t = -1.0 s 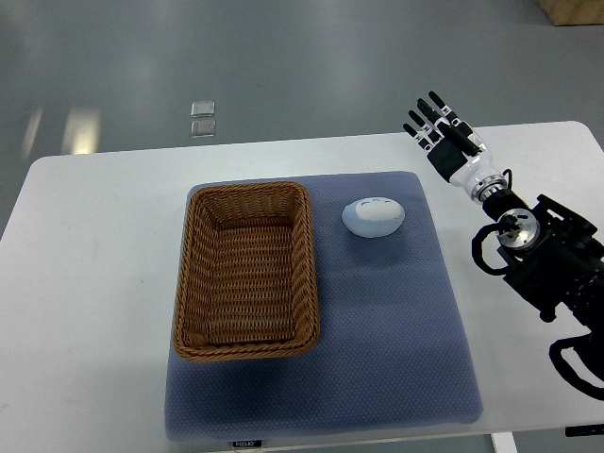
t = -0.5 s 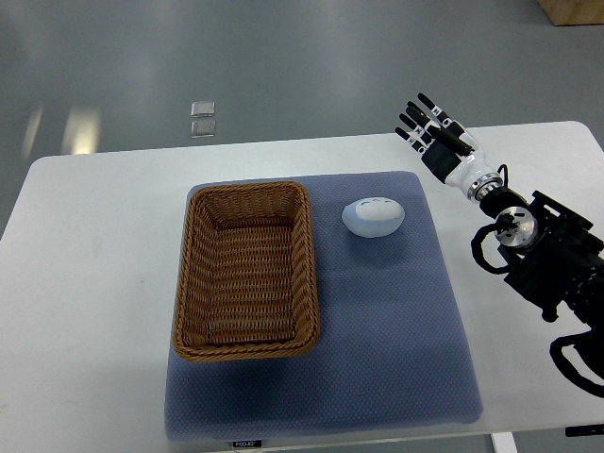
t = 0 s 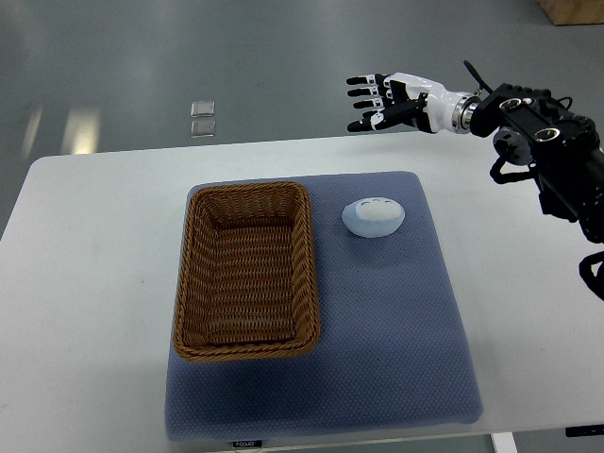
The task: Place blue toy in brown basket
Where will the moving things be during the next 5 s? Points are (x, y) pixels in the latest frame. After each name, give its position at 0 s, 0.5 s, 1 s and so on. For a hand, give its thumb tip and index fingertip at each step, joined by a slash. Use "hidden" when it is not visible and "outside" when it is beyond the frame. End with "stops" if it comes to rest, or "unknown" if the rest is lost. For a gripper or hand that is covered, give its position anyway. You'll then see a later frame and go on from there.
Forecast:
light blue plush toy: (374, 217) (374, 217) (374, 217) (374, 219) (352, 217) (299, 209) (246, 200) (223, 226) (237, 237) (239, 243) (239, 244)
black and white robot hand: (350, 127)/(348, 81) (361, 188)/(323, 142) (372, 221)/(332, 173) (377, 237)/(344, 196) (356, 236)/(333, 202) (303, 223)/(283, 189) (249, 210)/(233, 176) (224, 236)/(208, 202) (239, 253)/(218, 219) (231, 229)/(203, 175) (301, 108)/(311, 62)

